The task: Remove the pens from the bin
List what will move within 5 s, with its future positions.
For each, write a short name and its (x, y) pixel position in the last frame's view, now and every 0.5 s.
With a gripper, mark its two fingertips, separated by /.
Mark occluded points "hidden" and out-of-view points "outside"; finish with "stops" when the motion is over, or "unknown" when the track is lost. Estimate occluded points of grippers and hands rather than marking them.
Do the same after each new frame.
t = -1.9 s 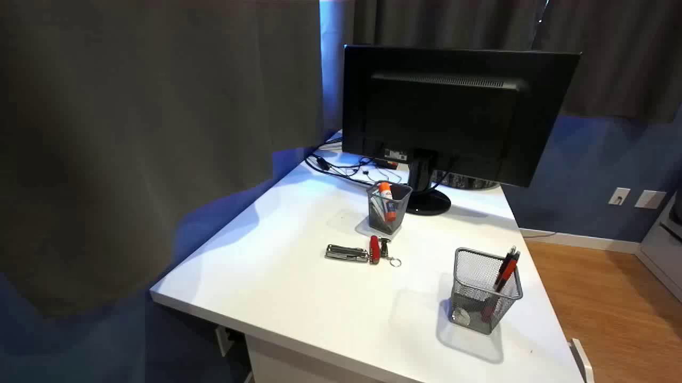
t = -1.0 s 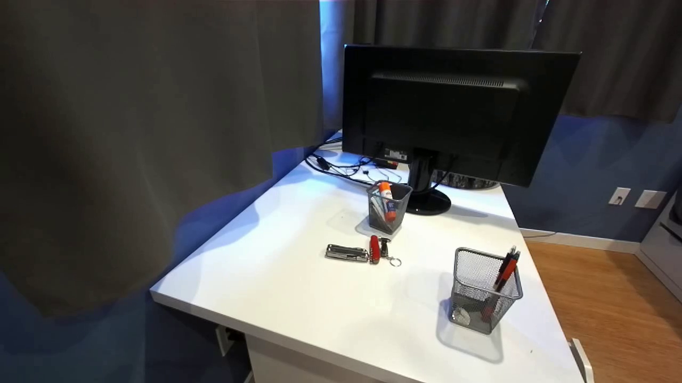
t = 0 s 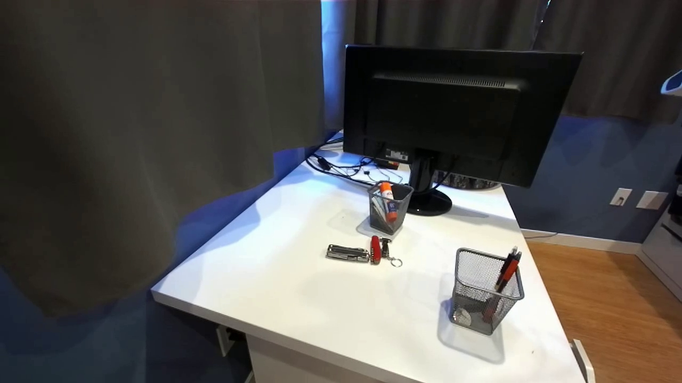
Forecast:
gripper: outside outside/(674, 213) (616, 223)/(602, 225) (561, 238)/(545, 239) (532, 246)/(517, 246) (526, 257)/(513, 258) (521, 256)/(511, 256) stops

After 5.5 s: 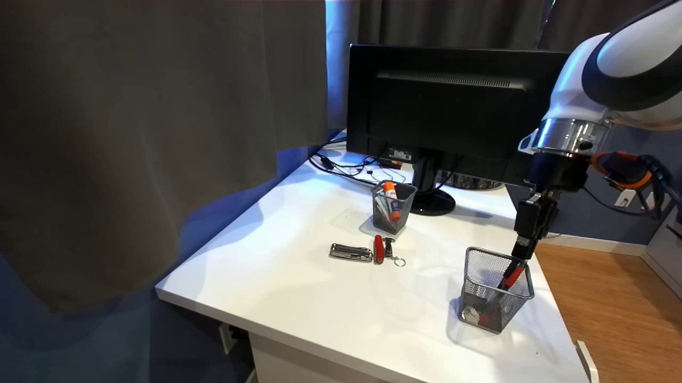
red pen: (503, 292) (503, 292) (503, 292) (503, 292) (503, 292) (503, 291) (503, 286) (507, 278) (514, 271) (519, 259) (519, 240)
black pen: (500, 286) (500, 286) (500, 286) (500, 286) (499, 285) (498, 284) (497, 279) (499, 271) (506, 264) (509, 252) (510, 234)
gripper: (523, 256)/(518, 257) (525, 257)/(519, 258) (527, 260)/(522, 261) (526, 261)/(524, 261) (525, 260)/(524, 260) (525, 260)/(524, 260) (524, 256)/(523, 256) (524, 247)/(523, 247) (533, 241)/(532, 241) (540, 226)/(539, 226) (545, 205)/(544, 205)

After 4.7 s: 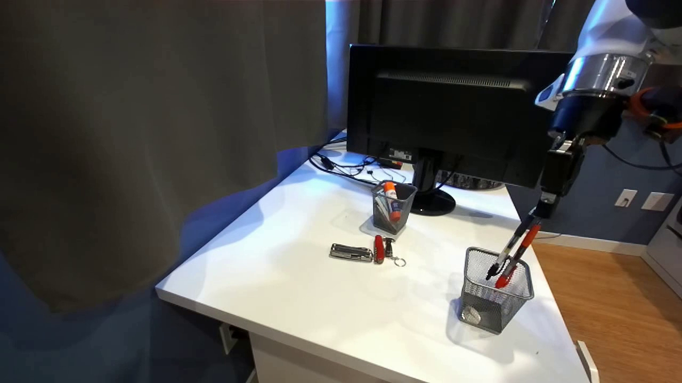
red pen: (520, 251) (518, 230) (511, 216) (498, 211) (485, 224) (480, 236) (476, 242) (471, 247) (468, 249) (466, 257) (465, 266)
black pen: (510, 245) (510, 224) (505, 209) (494, 202) (482, 218) (477, 229) (475, 236) (470, 240) (468, 242) (464, 251) (458, 260)
gripper: (543, 217)/(542, 217) (548, 196)/(547, 195) (543, 182)/(542, 180) (532, 187)/(531, 185) (519, 206)/(518, 205) (513, 219)/(512, 218) (508, 228)/(507, 226) (501, 233)/(500, 232) (500, 238)/(498, 236) (500, 239)/(496, 234) (510, 242)/(494, 228)

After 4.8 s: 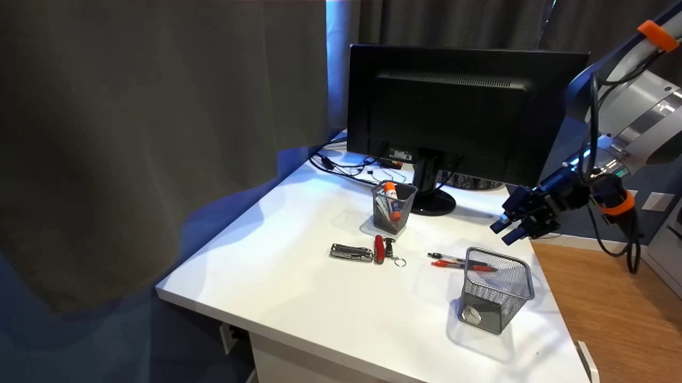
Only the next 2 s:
gripper: (505, 241)/(494, 231) (518, 241)/(495, 223) (545, 245)/(512, 232) (553, 216)/(515, 206) (561, 198)/(521, 190)

